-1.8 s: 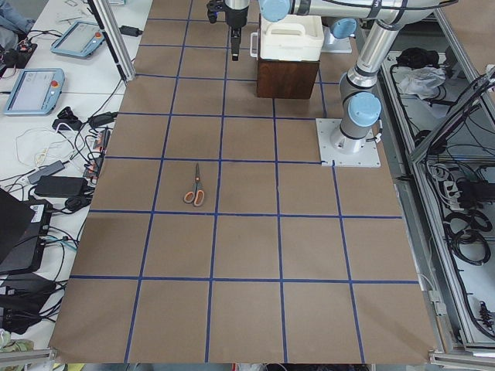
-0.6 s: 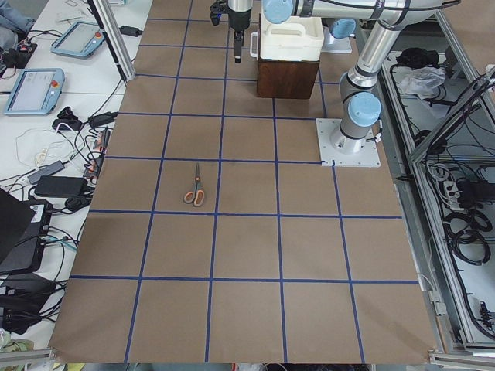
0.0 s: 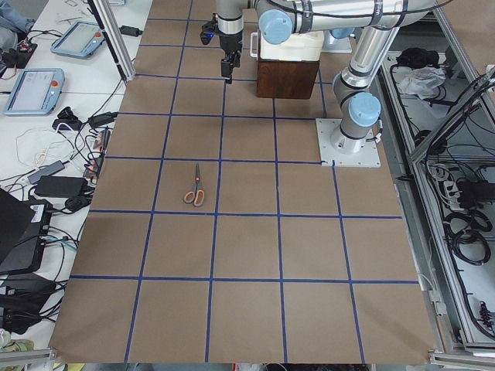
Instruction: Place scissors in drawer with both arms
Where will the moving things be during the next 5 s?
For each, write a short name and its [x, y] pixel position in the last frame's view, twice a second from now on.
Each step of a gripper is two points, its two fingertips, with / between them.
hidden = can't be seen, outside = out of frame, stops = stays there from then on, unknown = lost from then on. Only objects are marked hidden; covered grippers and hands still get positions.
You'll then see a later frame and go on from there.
robot's left gripper: [227, 87]/[235, 72] [217, 107]/[231, 92] [207, 127]/[228, 117] [197, 146]/[221, 143] [190, 162]/[214, 162] [188, 170]/[211, 170] [188, 172]/[211, 172] [187, 174]/[211, 174] stops
robot's right gripper: [224, 9]/outside [221, 24]/[236, 16] [225, 38]/[241, 31] [227, 47]/[244, 41] [228, 49]/[246, 44] [232, 49]/[249, 44] [234, 50]/[251, 45] [235, 48]/[251, 42] [240, 50]/[255, 43] [242, 52]/[257, 44] [243, 54]/[258, 46]

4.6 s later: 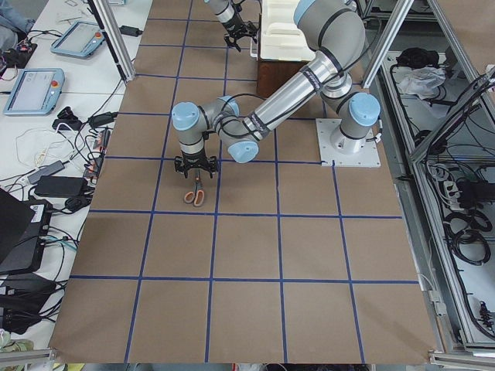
wooden drawer with white handle: [275, 50] [275, 50] [275, 50] [274, 50] [273, 50] [271, 50] [266, 50] [261, 50] [258, 50] [254, 50] [251, 50]
robot's left gripper: [188, 177]/[211, 177] [188, 177]/[211, 177] [189, 179]/[211, 179] [190, 182]/[211, 183] [187, 183]/[208, 186] [187, 182]/[208, 185] [188, 184]/[209, 187] [189, 185]/[209, 187] [191, 185]/[208, 187] [195, 186]/[204, 187] [195, 186]/[202, 187]
robot's right gripper: [242, 52]/[257, 44] [243, 54]/[258, 46] [243, 56]/[258, 48] [244, 57]/[258, 49] [242, 59]/[256, 51] [235, 59]/[250, 52] [229, 59]/[245, 53] [224, 58]/[240, 52] [220, 56]/[236, 50] [217, 55]/[233, 50] [213, 56]/[229, 50]

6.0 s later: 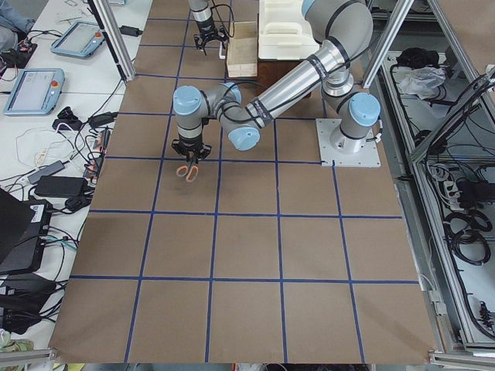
orange-handled scissors: [189, 165] [201, 134] [213, 104] [223, 78] [228, 68] [229, 67] [229, 58] [229, 49] [230, 42] [233, 42] [235, 43]
robot's left gripper: [189, 161]/[197, 163] [197, 137]/[205, 138] [212, 99]/[220, 99] [223, 73]/[231, 73] [226, 68]/[234, 68] [227, 66]/[235, 66] [229, 62]/[237, 62] [229, 53]/[237, 53] [227, 44]/[234, 44] [230, 44]/[237, 43] [233, 44]/[240, 43]
robot's right gripper: [208, 56]/[225, 50] [207, 56]/[223, 50] [202, 55]/[219, 50] [201, 55]/[218, 50] [200, 53]/[217, 48] [200, 43]/[217, 39] [202, 21]/[217, 14] outside outside outside outside

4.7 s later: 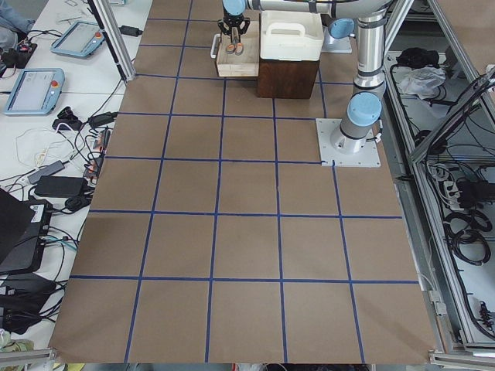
orange-handled scissors: [234, 42] [236, 44] [238, 47] [239, 49] [240, 52] stops
robot's left gripper: [233, 43]/[239, 43] [234, 45]/[240, 44] [237, 47]/[243, 47] [238, 50]/[244, 49] [238, 52]/[245, 52] [238, 52]/[249, 51] [232, 43]/[251, 41] [223, 29]/[243, 28] [222, 25]/[240, 20] [231, 46]/[238, 34] [236, 54]/[238, 39]

